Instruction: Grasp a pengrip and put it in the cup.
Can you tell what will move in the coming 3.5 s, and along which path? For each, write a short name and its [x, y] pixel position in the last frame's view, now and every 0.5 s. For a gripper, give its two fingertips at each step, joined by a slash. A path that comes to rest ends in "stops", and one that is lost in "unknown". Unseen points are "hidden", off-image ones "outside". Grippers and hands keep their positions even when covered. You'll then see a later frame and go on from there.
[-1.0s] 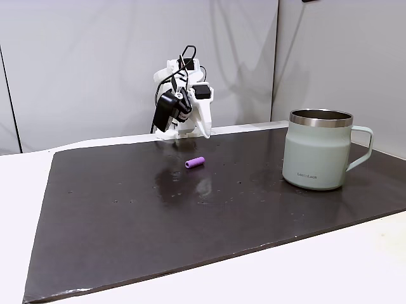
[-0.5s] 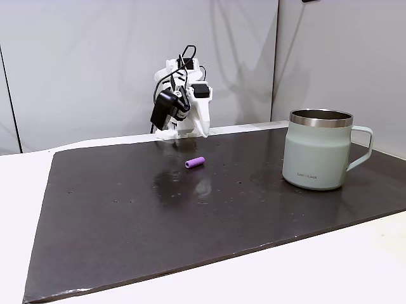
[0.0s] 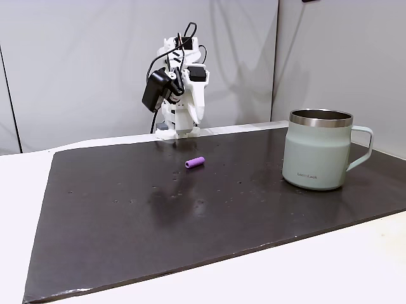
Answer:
purple pen grip: [195, 163] [194, 163] [194, 162] [199, 155] [228, 122] [257, 89] [288, 78] [320, 81]
white robot gripper: [200, 121]/[197, 124] [198, 137]/[194, 138] [197, 153]/[192, 151] [202, 159]/[196, 156] [230, 124]/[225, 123] [259, 90]/[254, 91] [290, 78]/[285, 80] [323, 80]/[316, 84]

